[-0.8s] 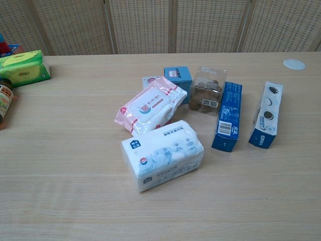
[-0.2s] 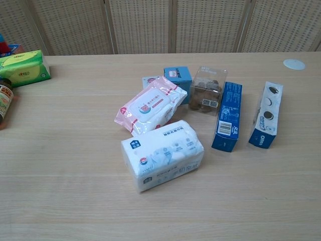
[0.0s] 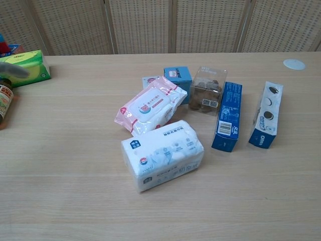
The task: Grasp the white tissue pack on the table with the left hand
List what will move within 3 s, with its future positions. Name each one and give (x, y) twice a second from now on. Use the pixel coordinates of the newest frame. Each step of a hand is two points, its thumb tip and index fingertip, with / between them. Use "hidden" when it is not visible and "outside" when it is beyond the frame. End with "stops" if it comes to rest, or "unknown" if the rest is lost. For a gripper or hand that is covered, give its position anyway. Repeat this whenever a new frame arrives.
white tissue pack: (162, 155) (162, 155) (162, 155) (162, 155) (168, 152) (157, 137) (144, 123)
pink wet wipes pack: (150, 106) (150, 106) (150, 106) (150, 106) (150, 106) (136, 110) (121, 114)
five-fingered robot hand: (0, 136)/(29, 74) (40, 153)/(103, 96) (90, 151)/(150, 109) (121, 158)/(177, 120) (132, 161)/(186, 123) (121, 143)/(166, 111) (109, 125)/(144, 99)

